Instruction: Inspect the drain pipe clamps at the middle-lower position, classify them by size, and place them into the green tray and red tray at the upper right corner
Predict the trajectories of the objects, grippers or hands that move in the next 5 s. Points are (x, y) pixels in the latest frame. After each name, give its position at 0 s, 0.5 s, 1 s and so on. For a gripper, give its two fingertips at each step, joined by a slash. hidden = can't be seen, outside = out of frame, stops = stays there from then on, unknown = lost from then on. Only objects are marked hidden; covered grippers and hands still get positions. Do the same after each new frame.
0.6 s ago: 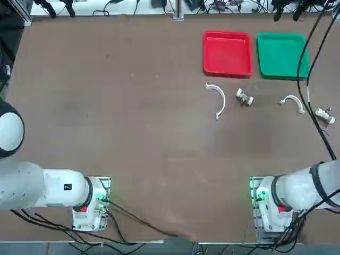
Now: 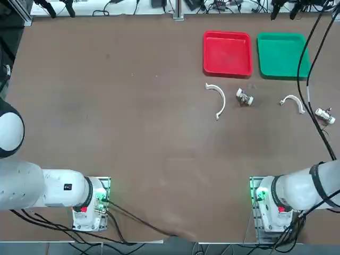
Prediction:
large white pipe clamp: (217, 100) (217, 100) (217, 100) (217, 100) (217, 100) (217, 100) (216, 97) (218, 81) (229, 56) (231, 52) (230, 53)
right gripper: (273, 19)/(292, 19) (250, 49)/(267, 46) (228, 78)/(242, 74) (221, 91)/(232, 87) (220, 96)/(227, 92) (220, 95)/(225, 92) (220, 93)/(224, 92) (223, 79)/(226, 78) (234, 56)/(238, 55) (236, 53)/(240, 52) (241, 49)/(249, 48)

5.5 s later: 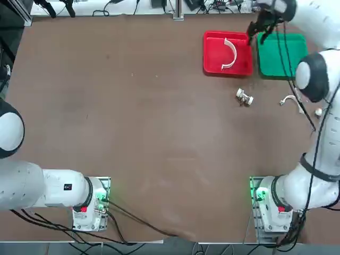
small white pipe clamp: (293, 103) (293, 103) (293, 103) (292, 103) (292, 105) (293, 101) (298, 79) (292, 58) (283, 55) (281, 57) (279, 58)
right gripper: (249, 45)/(262, 44) (278, 64)/(289, 58) (286, 91)/(294, 82) (290, 105)/(295, 97) (290, 107)/(294, 101) (294, 100)/(296, 97) (299, 76)/(302, 74) (294, 56)/(296, 53) (285, 53)/(287, 50) outside outside

